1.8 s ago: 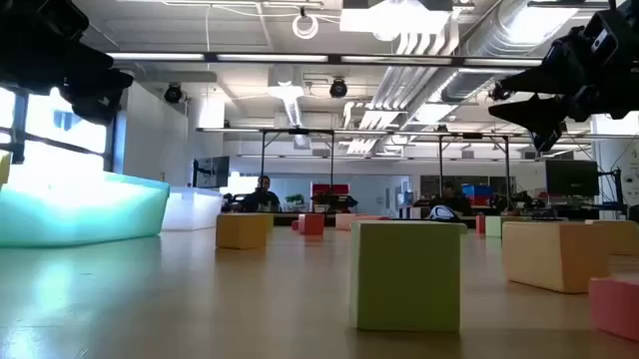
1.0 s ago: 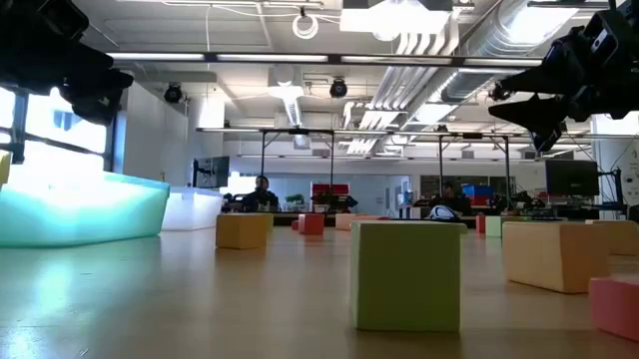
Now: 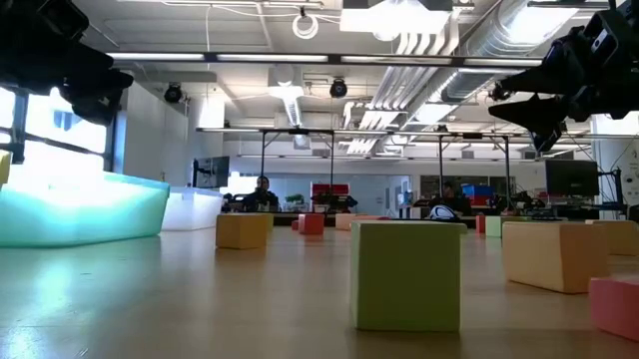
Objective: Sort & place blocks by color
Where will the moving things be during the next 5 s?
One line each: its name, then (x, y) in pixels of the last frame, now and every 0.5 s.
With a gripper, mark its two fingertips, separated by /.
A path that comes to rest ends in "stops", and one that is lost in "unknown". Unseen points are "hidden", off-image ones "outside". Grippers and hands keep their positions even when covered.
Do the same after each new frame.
robot's left gripper: (130, 82)/(112, 68) (130, 82)/(112, 67) (130, 82)/(112, 67) (130, 82)/(112, 67) (130, 82)/(112, 68) (130, 82)/(112, 68) (132, 83)/(114, 69) (135, 76)/(119, 61) (140, 78)/(126, 62) stops
robot's right gripper: (498, 90)/(488, 113) (498, 90)/(488, 113) (498, 90)/(488, 113) (498, 90)/(488, 113) (498, 89)/(488, 113) (493, 82)/(485, 107) (492, 39)/(486, 67) (498, 9)/(494, 37) (485, 42)/(495, 61) (459, 54)/(475, 68) (460, 87)/(477, 95)

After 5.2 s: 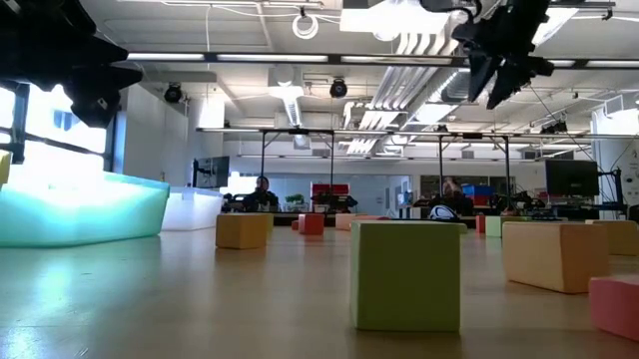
green block: (507, 226) (507, 226) (507, 226) (507, 226) (507, 226) (506, 226) (502, 226) (494, 223) (429, 168) (363, 112) (298, 57)
robot's right gripper: (471, 106)/(487, 112) (471, 142)/(482, 144) (481, 177)/(488, 176) (496, 181)/(487, 181) (522, 207)/(511, 204) (504, 217)/(495, 213) (515, 238)/(506, 233) (502, 233)/(501, 233) (444, 206)/(445, 206) (359, 136)/(360, 137) (290, 67)/(291, 69)

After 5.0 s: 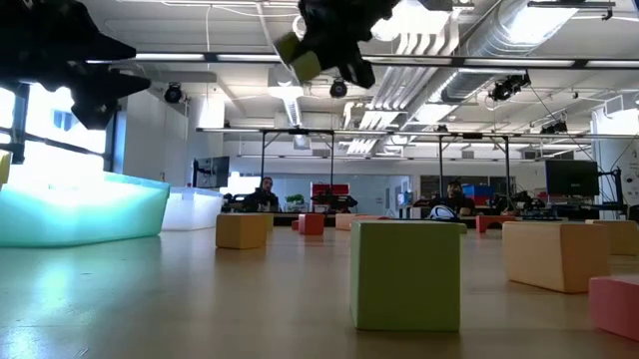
green block: (298, 57) hidden hidden hidden (252, 2) (254, 4) (254, 5) (255, 6) (255, 12) (245, 54) (222, 117)
robot's left gripper: (151, 83)/(137, 57) (157, 37)/outside outside outside outside outside (263, 0)/outside outside outside (256, 39)/(254, 32) (232, 112)/(232, 110)
robot's right gripper: (290, 67)/(291, 69) outside outside outside outside/(243, 2) (243, 0)/(244, 3) (243, 0)/(244, 3) (244, 1)/(245, 5) (243, 1)/(247, 11) (253, 17)/(265, 43) (269, 47)/(283, 68)

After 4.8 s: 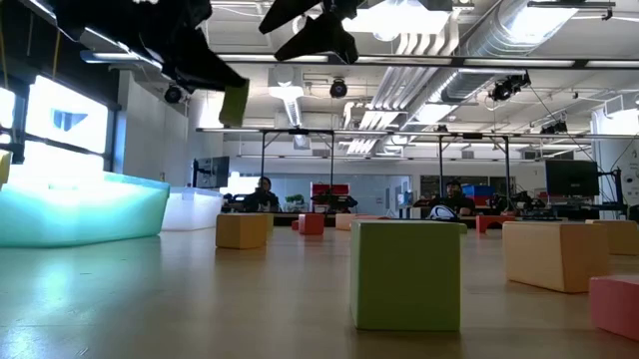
green block: (235, 103) (203, 138) (181, 161) hidden hidden hidden hidden hidden hidden hidden hidden
red block: (370, 225) (370, 225) (370, 225) (370, 225) (370, 225) (370, 226) (369, 226) (367, 226) (333, 157) (299, 87) (265, 18)
robot's left gripper: (244, 92)/(243, 89) (213, 128)/(214, 128) (189, 152)/(192, 153) (185, 172)/(190, 174) (185, 172)/(193, 174) (213, 133)/(220, 130) (228, 111)/(235, 105) (229, 110)/(236, 103) (240, 97)/(239, 84) (251, 77)/(246, 60) (257, 48)/(248, 25)
robot's right gripper: (262, 34)/(276, 58) (277, 66)/(291, 83) (305, 103)/(318, 117) (321, 139)/(339, 153) (338, 177)/(361, 185) (353, 200)/(380, 204) (368, 246)/(394, 244) (372, 234)/(385, 234) (273, 150)/(283, 159) (245, 76)/(253, 87) (260, 29)/(266, 40)

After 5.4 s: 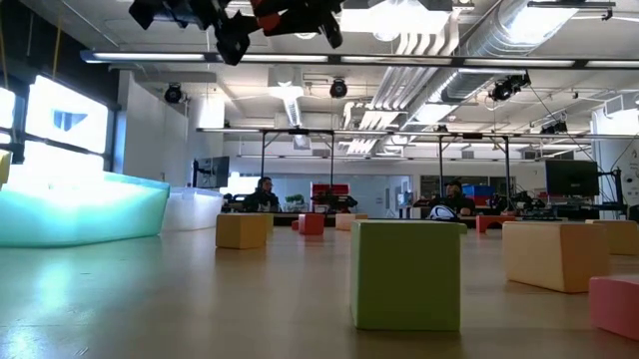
red block: (266, 11) (265, 6) (264, 12) (216, 61) (169, 110) (108, 127) (66, 145) (59, 159) (73, 192) (84, 229) (84, 229)
orange block: (351, 222) (351, 222) (351, 222) (351, 222) (351, 222) (351, 222) (351, 222) (351, 222) (351, 222) (345, 209) (330, 166)
robot's left gripper: (267, 20)/outside (277, 9)/outside (275, 12)/outside (244, 78)/(242, 68) (179, 120)/(176, 113) (120, 134)/(116, 129) (72, 163)/(66, 158) (68, 166)/(61, 161) (97, 167)/(86, 158) (125, 152)/(117, 140) (179, 118)/(170, 103)
robot's right gripper: (256, 16)/(262, 27) (252, 6)/(259, 17) (253, 12)/(266, 31) (279, 60)/(292, 73) (310, 114)/(323, 121) (317, 166)/(331, 170) (340, 202)/(355, 204) (347, 219)/(362, 219) (350, 224)/(362, 225) (349, 222)/(356, 223) (330, 164)/(337, 168)

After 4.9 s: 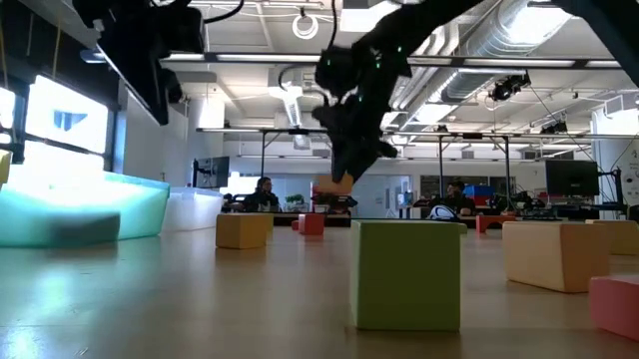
orange block: (334, 183) (315, 97) hidden hidden hidden hidden (213, 12) (129, 22) (10, 20) hidden hidden
robot's left gripper: (166, 123)/(157, 108) (225, 96)/(218, 80) (264, 52)/(260, 29) (272, 1)/outside outside outside outside (135, 28)/(118, 3) outside outside outside
robot's right gripper: (335, 180)/(342, 183) (316, 92)/(323, 100) (289, 18)/(296, 31) outside outside outside outside outside/(290, 7) (288, 1)/(304, 35) (298, 17)/(312, 47) (311, 30)/(324, 57)

